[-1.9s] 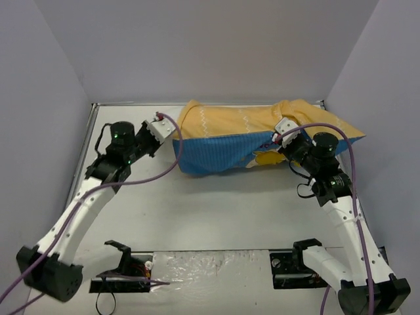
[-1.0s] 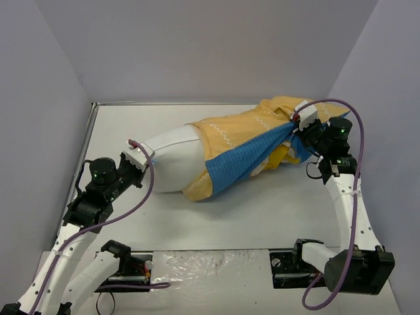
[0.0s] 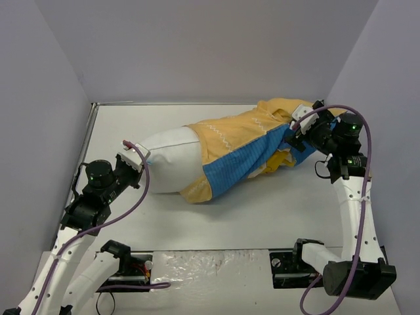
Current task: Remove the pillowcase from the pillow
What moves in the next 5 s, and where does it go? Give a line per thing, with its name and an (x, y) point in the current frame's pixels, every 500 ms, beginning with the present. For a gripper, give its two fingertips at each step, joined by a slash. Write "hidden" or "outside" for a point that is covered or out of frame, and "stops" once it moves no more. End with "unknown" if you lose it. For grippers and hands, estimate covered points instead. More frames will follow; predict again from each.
white pillow: (217, 153) (217, 153) (207, 153) (208, 154) (213, 156) (214, 156) (220, 153) (223, 150) (212, 151) (213, 147) (213, 142)
yellow and blue pillowcase: (255, 144) (253, 144) (249, 148) (252, 152) (248, 156) (251, 156) (258, 153) (262, 150) (251, 150) (254, 144) (255, 138)
robot's left gripper: (146, 162)/(146, 162) (146, 162)/(146, 162) (126, 151)/(127, 151) (131, 144)/(131, 144) (141, 144)/(141, 144) (143, 144)/(143, 144) (143, 143)/(143, 144) (145, 137)/(145, 137) (140, 134)/(141, 134) (148, 133)/(148, 133) (143, 126)/(149, 124)
robot's right gripper: (290, 132)/(306, 113) (303, 123)/(303, 123) (340, 116)/(340, 116) (352, 126)/(355, 125) (294, 144)/(308, 121) (276, 145)/(284, 126) (287, 136)/(287, 136) (341, 129)/(341, 129) (326, 144)/(340, 132) (274, 172)/(282, 152) (246, 184)/(251, 165)

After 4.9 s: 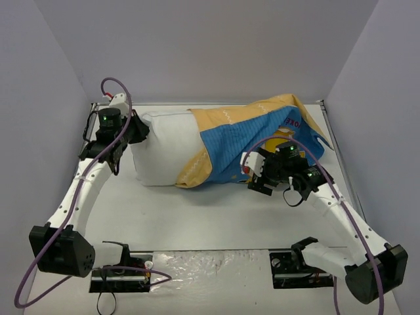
white pillow: (213, 144) (211, 135) (210, 125) (209, 119) (209, 120) (219, 128) (224, 137) (225, 145) (227, 148) (221, 150) (211, 156)
yellow and blue pillowcase: (256, 140) (248, 131) (243, 124) (240, 120) (240, 120) (258, 131) (265, 147) (261, 161) (261, 164) (257, 162) (248, 160)
robot's left gripper: (149, 129)/(149, 129) (116, 123)/(141, 121) (120, 156)/(144, 158) (123, 159)/(146, 163) (124, 160)/(148, 164) (138, 161)/(160, 172) (161, 150)/(178, 171) (161, 123)/(172, 147) (176, 138)/(179, 155) (171, 141)/(171, 141) (146, 151)/(147, 152)
robot's right gripper: (254, 184)/(258, 165) (246, 180)/(252, 160) (243, 170)/(249, 149) (234, 160)/(243, 141) (242, 147)/(245, 141) (259, 123)/(259, 123) (268, 134)/(268, 134) (270, 151)/(270, 151) (271, 159)/(271, 159) (267, 157)/(267, 157) (258, 130)/(271, 116)

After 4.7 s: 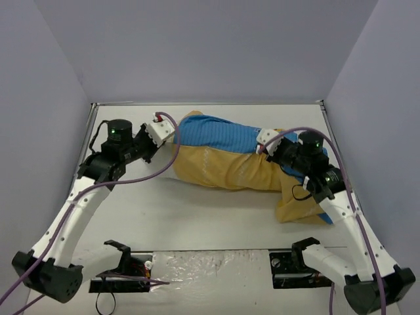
white pillow: (217, 152) (207, 159) (205, 161) (205, 161) (209, 160) (213, 159) (213, 158) (209, 156) (207, 155) stops
yellow and blue pillowcase: (255, 161) (243, 159) (241, 159) (241, 159) (247, 159) (260, 157) (282, 159) (275, 157) (270, 156) (270, 156) (266, 152)
robot's left gripper: (162, 141)/(163, 142) (149, 154)/(150, 155) (149, 154)/(150, 154) (150, 154)/(151, 154) (154, 154)/(155, 155) (154, 154)/(155, 154) (147, 149)/(147, 149) (145, 142)/(146, 142) stops
robot's right gripper: (266, 143)/(266, 143) (263, 131)/(282, 113) (263, 145)/(280, 126) (265, 146)/(276, 134) (284, 137)/(284, 137) (323, 130)/(323, 130) (353, 133)/(353, 133) (330, 140)/(352, 129) (282, 150)/(295, 132) (275, 150)/(291, 136) (276, 142)/(276, 142)

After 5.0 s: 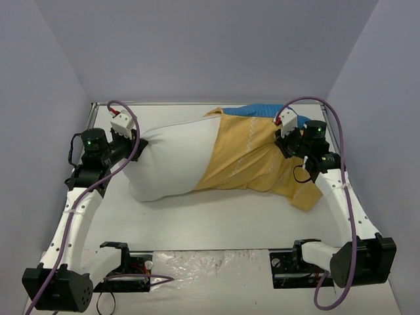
white pillow: (207, 153) (209, 153) (203, 140) (196, 133) (194, 125) (194, 125) (196, 126) (203, 128) (212, 130) (169, 140) (162, 147)
yellow and blue pillowcase: (266, 152) (274, 150) (268, 138) (257, 127) (246, 121) (247, 121) (245, 122) (249, 130) (257, 138) (262, 151) (284, 160)
robot's left gripper: (146, 141)/(146, 141) (153, 144)/(153, 144) (146, 120)/(154, 121) (139, 134)/(163, 149) (136, 163)/(158, 178) (133, 167)/(156, 182) (144, 169)/(164, 186) (168, 163)/(180, 184) (181, 148)/(181, 150) (142, 129)/(142, 130) (110, 134)/(110, 134)
robot's right gripper: (276, 142)/(276, 142) (301, 142)/(303, 141) (291, 148)/(308, 134) (270, 175)/(279, 155) (263, 155)/(278, 137) (266, 148)/(278, 130) (276, 136)/(276, 136) (283, 128)/(283, 128) (283, 137)/(283, 137) (311, 132)/(311, 132) (343, 134)/(343, 134)

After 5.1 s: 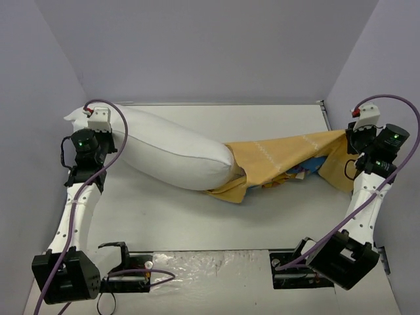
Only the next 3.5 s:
white pillow: (161, 148) (168, 144) (174, 139) (166, 146) (194, 144) (194, 149) (183, 169) (180, 169)
yellow and blue pillowcase: (287, 161) (305, 146) (322, 131) (334, 134) (333, 150) (287, 162) (276, 171) (273, 171)
robot's left gripper: (110, 133)/(110, 133) (120, 127)/(120, 127) (121, 125)/(121, 125) (113, 128)/(113, 128) (150, 118)/(150, 118) (143, 126)/(152, 129) (123, 122)/(146, 124) (129, 148)/(151, 154)
robot's right gripper: (346, 133)/(346, 133) (370, 98)/(370, 98) (407, 67)/(407, 67) outside (346, 79)/(346, 79) (294, 109)/(294, 109) (291, 132)/(315, 129) (300, 135)/(326, 137)

